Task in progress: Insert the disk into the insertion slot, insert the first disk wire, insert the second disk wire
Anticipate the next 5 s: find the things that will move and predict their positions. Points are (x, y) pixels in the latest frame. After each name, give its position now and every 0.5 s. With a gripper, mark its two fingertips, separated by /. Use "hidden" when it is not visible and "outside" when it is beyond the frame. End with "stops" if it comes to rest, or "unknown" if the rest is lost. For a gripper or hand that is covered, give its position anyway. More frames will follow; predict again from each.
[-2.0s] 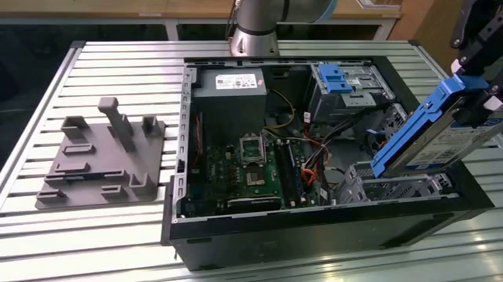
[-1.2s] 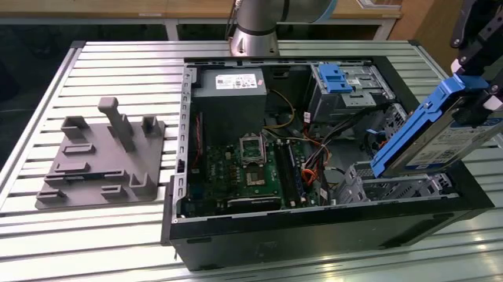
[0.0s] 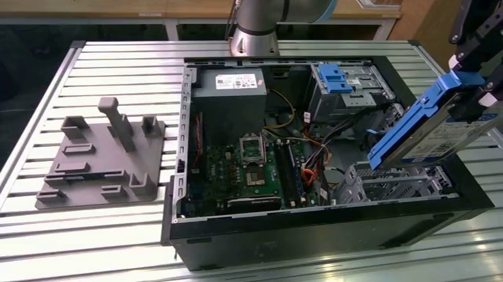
hard disk in blue caddy: (445, 125) (444, 123) (443, 122) (443, 122) (444, 122) (444, 122) (444, 121) (442, 119) (439, 117) (437, 115) (435, 114)
gripper: (443, 92)/(458, 111) (442, 91)/(457, 110) (442, 91)/(457, 110) (443, 91)/(457, 110) (443, 91)/(458, 110) (443, 91)/(458, 110) (442, 89)/(456, 108) (440, 88)/(454, 106) (437, 85)/(450, 103) (433, 82)/(446, 100) (431, 83)/(444, 100)

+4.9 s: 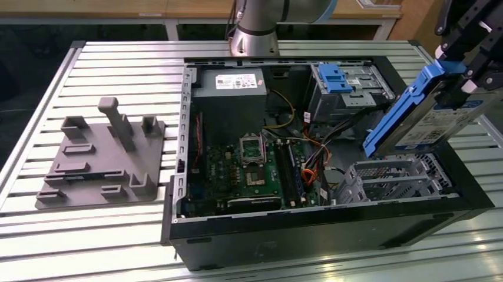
hard disk in blue caddy: (435, 114) (435, 114) (434, 115) (434, 116) (433, 117) (433, 117) (432, 118) (432, 119) stops
gripper: (431, 83)/(444, 100) (430, 84)/(443, 101) (430, 85)/(443, 102) (429, 86)/(442, 103) (429, 87)/(442, 104) (428, 87)/(441, 105) (428, 88)/(441, 105) (427, 89)/(440, 106) (427, 91)/(440, 109) stops

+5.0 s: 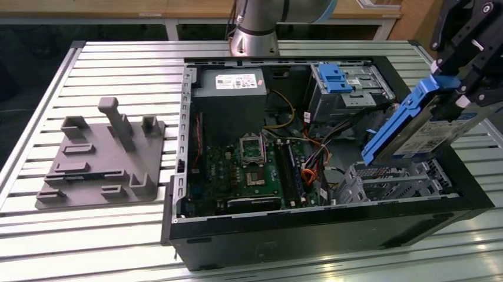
hard disk in blue caddy: (431, 123) (431, 124) (430, 125) (430, 126) (429, 127) (429, 128) (428, 130) (428, 131) stops
gripper: (427, 95)/(440, 113) (426, 96)/(439, 114) (426, 98)/(438, 115) (425, 99)/(437, 116) (424, 100)/(436, 117) (423, 102)/(435, 119) (423, 103)/(434, 120) (422, 105)/(434, 122) (421, 106)/(433, 123) stops

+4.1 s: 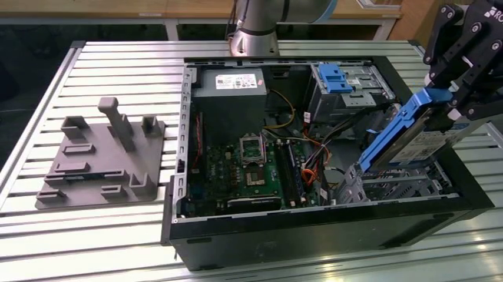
hard disk in blue caddy: (427, 132) (426, 133) (426, 135) (425, 136) (425, 137) (424, 138) (422, 139) (421, 140) (420, 142) stops
gripper: (421, 106)/(433, 124) (420, 108)/(432, 125) (420, 109)/(431, 127) (419, 111)/(431, 128) (418, 112)/(430, 130) (417, 114)/(428, 131) (415, 116)/(426, 133) (414, 118)/(425, 135) (412, 120)/(423, 137) (410, 122)/(421, 140) (408, 125)/(419, 142)

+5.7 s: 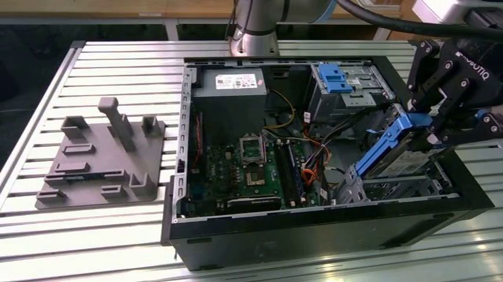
hard disk in blue caddy: (417, 145) (387, 175) (375, 187) stops
gripper: (406, 128)/(416, 145) (404, 124)/(419, 149) (402, 120)/(422, 152) (402, 120)/(422, 152) (402, 120)/(422, 152) (402, 120)/(422, 152) (402, 116)/(422, 148) (404, 115)/(423, 145) (407, 121)/(429, 150) (407, 123)/(427, 152) (405, 121)/(425, 148)

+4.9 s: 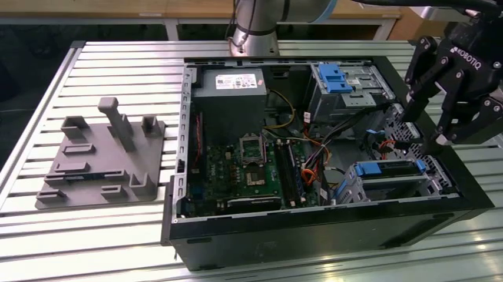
gripper: (406, 121)/(425, 149) (405, 122)/(425, 149) (405, 126)/(425, 153) (404, 129)/(424, 155) (405, 132)/(422, 154) (407, 135)/(419, 150) (410, 132)/(422, 146) (408, 130)/(420, 144) (406, 132)/(417, 146) (405, 134)/(414, 148) (404, 134)/(413, 148)

